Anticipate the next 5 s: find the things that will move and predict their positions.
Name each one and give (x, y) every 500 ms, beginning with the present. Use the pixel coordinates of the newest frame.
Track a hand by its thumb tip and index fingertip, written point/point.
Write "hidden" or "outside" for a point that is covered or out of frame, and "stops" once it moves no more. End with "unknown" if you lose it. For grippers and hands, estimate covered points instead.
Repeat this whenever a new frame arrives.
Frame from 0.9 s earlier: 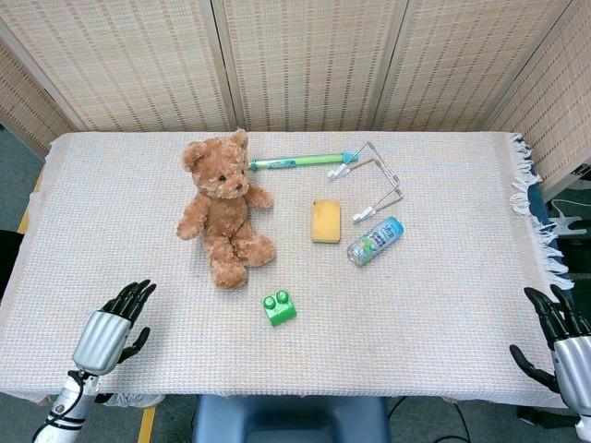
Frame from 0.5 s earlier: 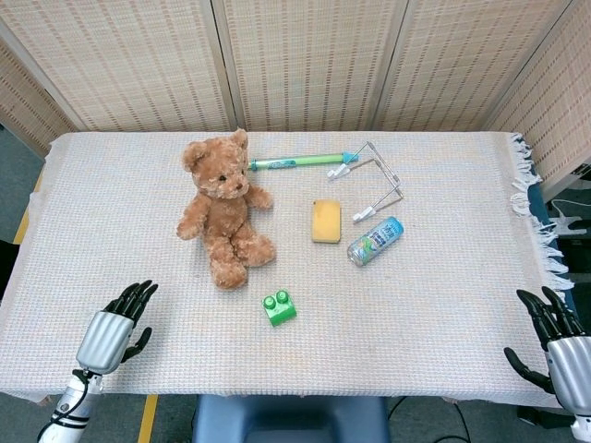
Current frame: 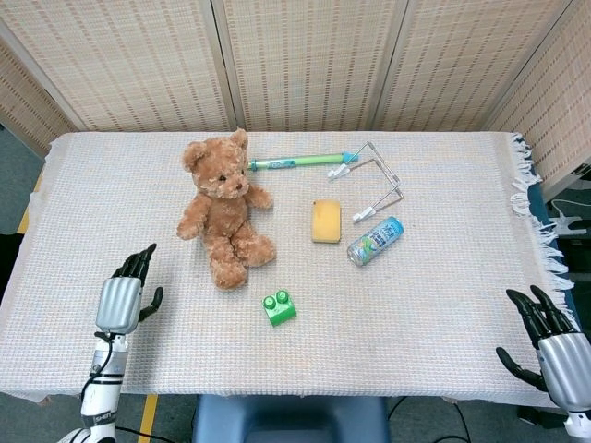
brown teddy bear: (225, 210) (225, 210) (228, 210) (230, 209) (227, 210) (228, 212) (234, 215) (231, 214) (234, 214) (236, 215) (237, 210)
left robot hand: (161, 288)/(155, 245) (187, 256)/(173, 216) (202, 249)/(188, 211) (209, 242)/(195, 207) (200, 237)/(190, 213) (200, 238)/(193, 216) (206, 242)/(200, 220) (204, 245)/(198, 222) (205, 243)/(199, 220) (209, 243)/(203, 220) (183, 271)/(181, 234)

